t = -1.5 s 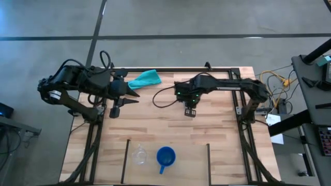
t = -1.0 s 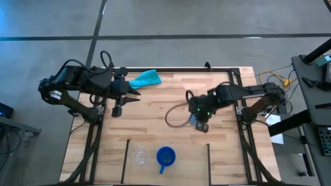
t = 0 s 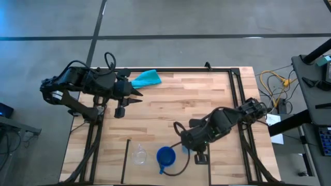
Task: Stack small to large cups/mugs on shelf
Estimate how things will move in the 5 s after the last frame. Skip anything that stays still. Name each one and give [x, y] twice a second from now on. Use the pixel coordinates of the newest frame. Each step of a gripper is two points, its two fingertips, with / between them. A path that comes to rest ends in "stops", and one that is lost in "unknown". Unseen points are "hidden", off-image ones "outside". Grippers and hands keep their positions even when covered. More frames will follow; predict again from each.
teal cup: [190, 146] [191, 149] [192, 152] [192, 154] [192, 157] hidden [193, 159] stops
robot's left gripper: [142, 96]/[142, 100] [142, 96]/[142, 100] [142, 96]/[142, 100] [142, 96]/[142, 100] [142, 96]/[142, 100] [143, 96]/[142, 100] [138, 93]/[138, 97] [125, 90]/[125, 95] [114, 86]/[114, 89] [105, 78]/[105, 81] [107, 77]/[107, 81]
robot's right gripper: [192, 149]/[192, 149] [196, 160]/[196, 160] [196, 162]/[196, 162] [195, 164]/[195, 162] [194, 167]/[193, 164] [193, 177]/[192, 174] [200, 173]/[199, 170] [198, 161]/[197, 158] [216, 147]/[214, 144] [235, 128]/[232, 125] [254, 111]/[251, 108]

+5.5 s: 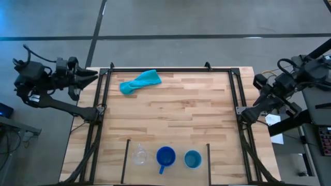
robot's left gripper: [107, 76]/[107, 79] [110, 81]/[110, 84] [114, 88]/[114, 91] [121, 95]/[121, 98] [123, 100]/[123, 102] [126, 104]/[126, 107] [128, 106]/[128, 109] [129, 107]/[129, 110] [129, 105]/[129, 107] stops
robot's right gripper: [256, 110]/[253, 107] [251, 112]/[249, 110] [245, 119]/[243, 116] [237, 125]/[234, 122] [226, 126]/[224, 123] [222, 129]/[220, 127] [221, 129]/[220, 127] [221, 129]/[220, 127] [219, 125]/[218, 123] [218, 124]/[216, 122] [214, 119]/[213, 116]

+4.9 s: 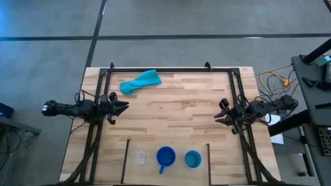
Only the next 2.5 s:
robot's right gripper: [215, 120]/[214, 118] [212, 114]/[212, 112] stops

